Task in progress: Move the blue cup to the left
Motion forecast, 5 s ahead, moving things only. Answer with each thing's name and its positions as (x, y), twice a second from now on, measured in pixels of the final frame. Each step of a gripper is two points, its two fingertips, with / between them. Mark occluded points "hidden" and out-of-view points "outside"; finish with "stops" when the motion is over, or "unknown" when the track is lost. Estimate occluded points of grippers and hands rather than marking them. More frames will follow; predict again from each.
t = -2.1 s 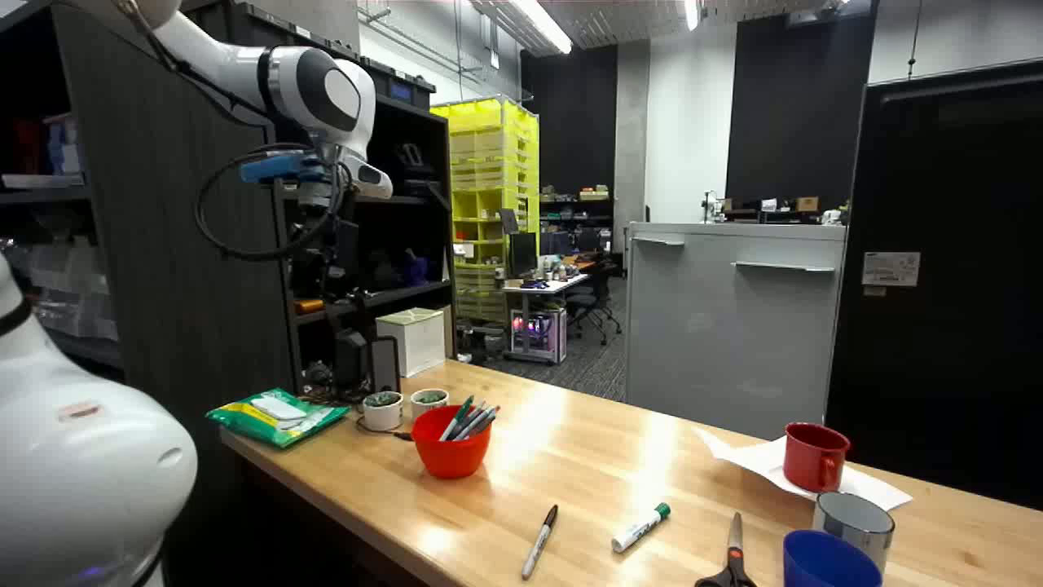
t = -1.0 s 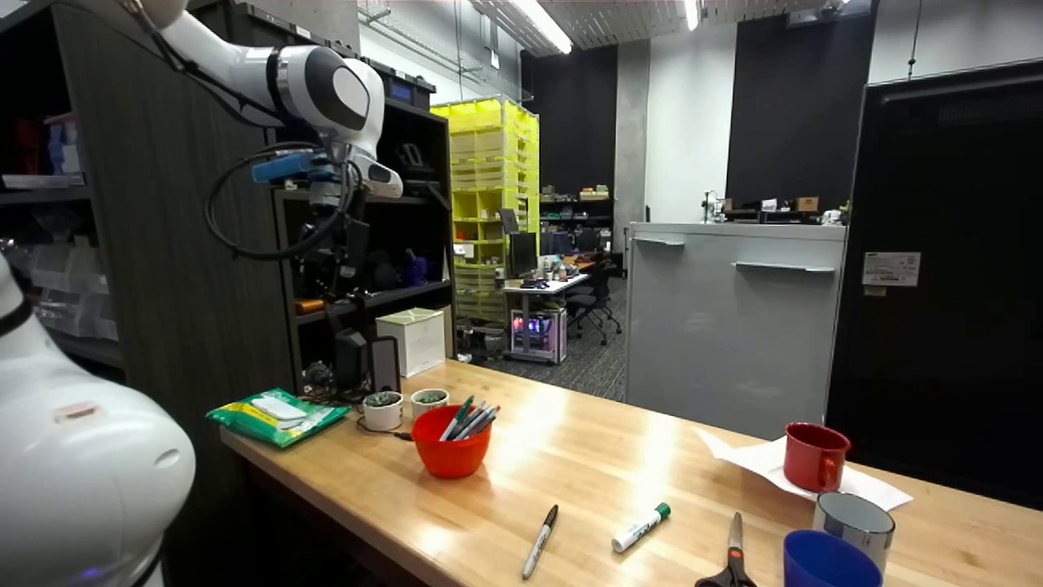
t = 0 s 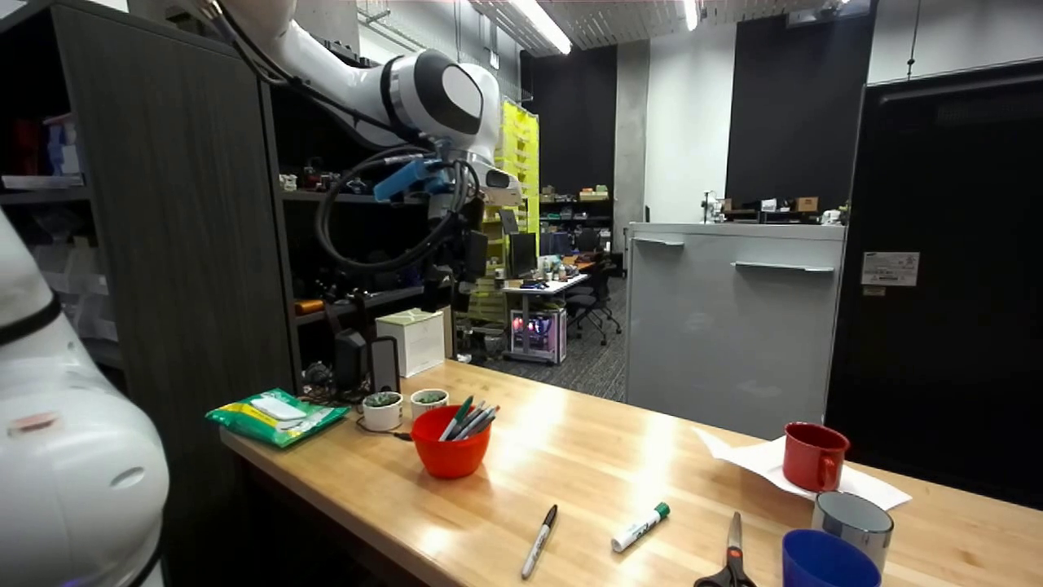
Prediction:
gripper: (460, 314)/(431, 314) (488, 316)/(458, 316) (504, 320)/(473, 319) (608, 349)/(570, 341) (673, 390)/(633, 378) (677, 397)/(638, 385) (678, 418)/(647, 394) (734, 459)/(700, 423) (785, 475)/(735, 435) stops

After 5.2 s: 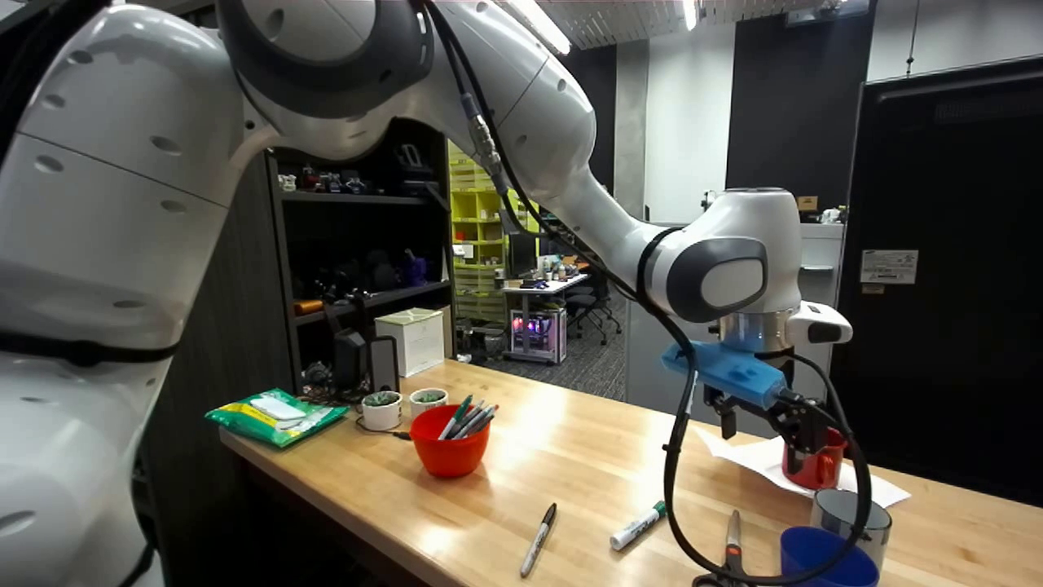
blue plastic cup: (829, 577) (829, 577) (829, 577) (829, 577) (826, 576) (802, 569) (802, 557) (798, 516) (694, 495) (589, 475) (509, 468)
gripper: (793, 471)/(731, 440) (827, 495)/(752, 464) (843, 536)/(760, 498) (825, 565)/(742, 523) (802, 566)/(735, 530) (768, 549)/(747, 537) (770, 536)/(765, 534) (767, 487)/(763, 486) (688, 399)/(684, 399) (573, 375)/(568, 376) (476, 438)/(443, 444)

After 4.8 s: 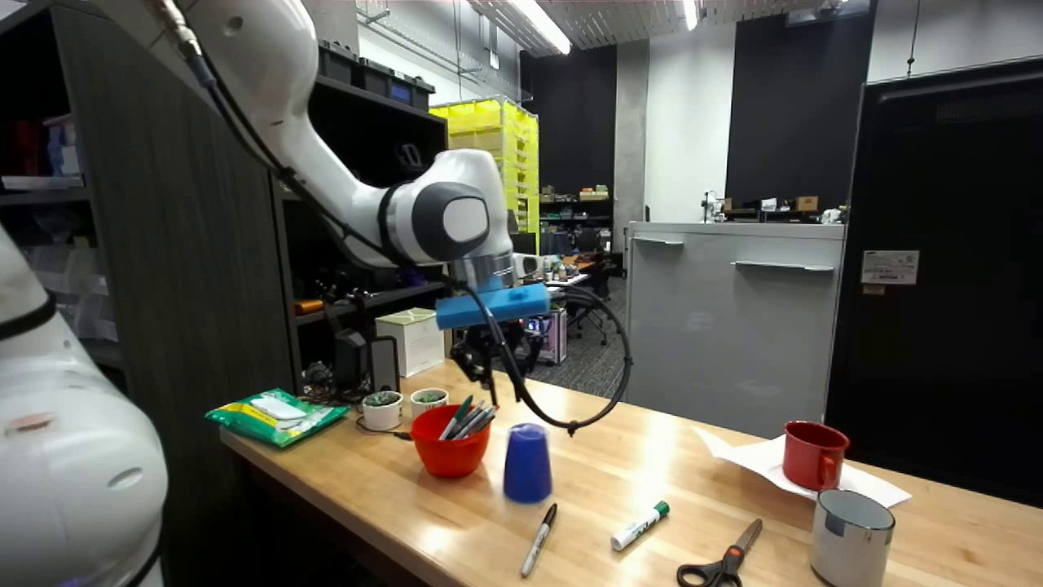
blue plastic cup: (526, 463) (496, 474) stops
gripper: (517, 402)/(497, 406) (429, 448)/(378, 461) (373, 425)/(322, 432) (404, 392)/(364, 389) (404, 393)/(365, 390) (452, 385)/(415, 380) (505, 379)/(467, 373) (532, 385)/(493, 378) (547, 403)/(505, 390) (544, 439)/(502, 416) (533, 466)/(494, 435)

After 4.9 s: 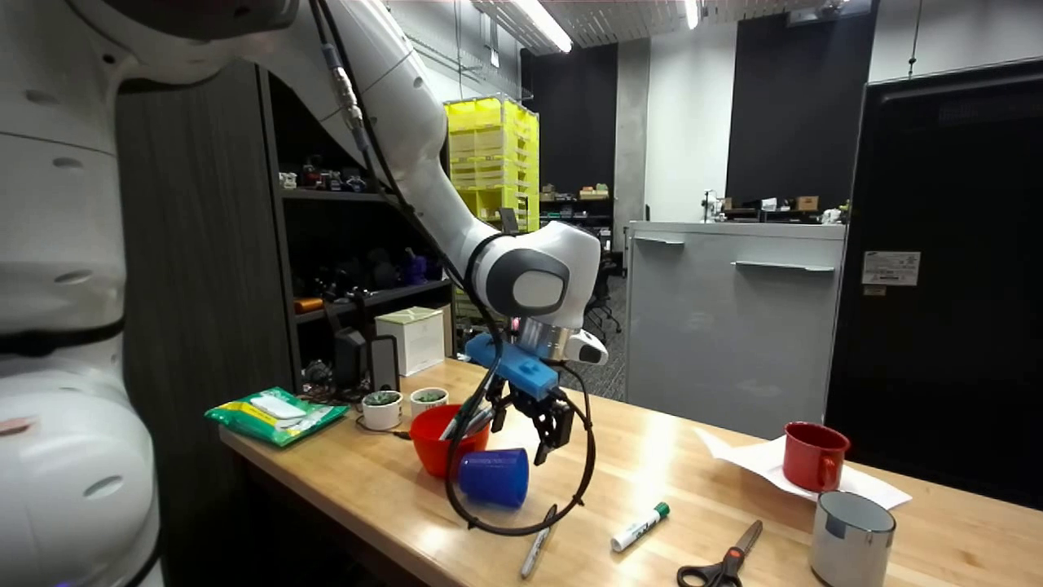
blue plastic cup: (495, 478) (495, 478) (492, 479) (496, 456) (499, 432) (501, 389) (510, 407) (509, 417) stops
gripper: (537, 464)/(497, 434) (513, 476)/(478, 438) (504, 486)/(478, 451) (497, 465)/(490, 456) (492, 430)/(488, 427) (491, 370)/(487, 370) (483, 320)/(479, 321) (489, 325)/(477, 326) (502, 331)/(470, 337) (520, 332)/(484, 342) (495, 338)/(468, 350)

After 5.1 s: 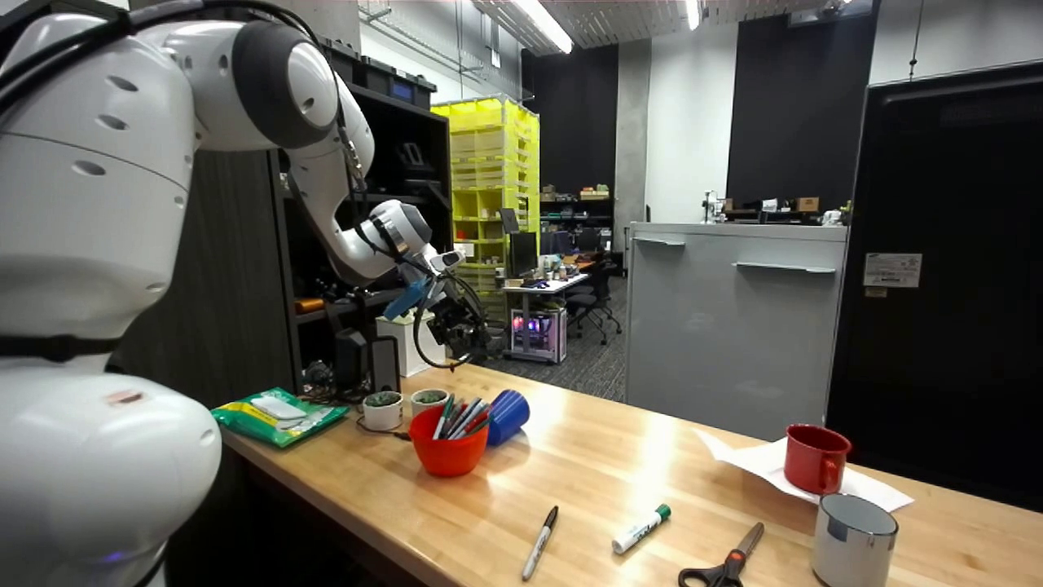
gripper: (489, 342)/(465, 355) (489, 346)/(470, 359) (491, 346)/(473, 359) (510, 346)/(494, 361) (521, 354)/(507, 369) (534, 368)/(522, 383) (535, 377)/(525, 395) (530, 378)/(522, 400) stops

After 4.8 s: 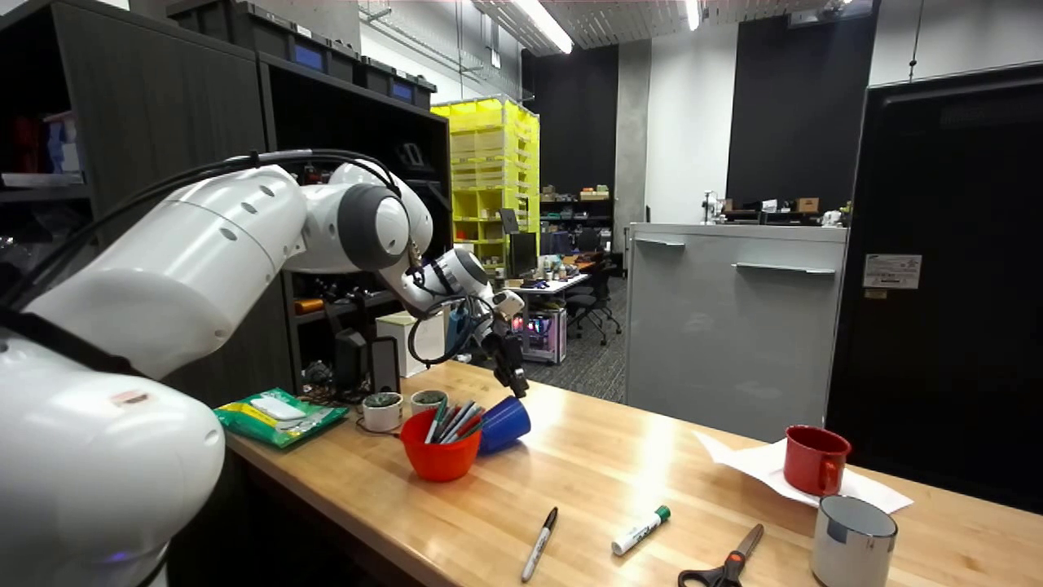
blue plastic cup: (500, 424) (497, 425) (494, 426) (495, 426) (492, 422) (491, 411) (499, 378) (510, 368) (507, 379) (507, 387) (507, 388)
gripper: (525, 388)/(523, 394) (522, 381)/(513, 399) (508, 385)/(498, 406) (500, 398)/(492, 413) (493, 405)/(492, 408) (495, 398)/(494, 399) (506, 366)/(505, 367) (518, 360)/(517, 360) (518, 380)/(516, 379) (518, 388)/(517, 388) (518, 391)/(510, 384)

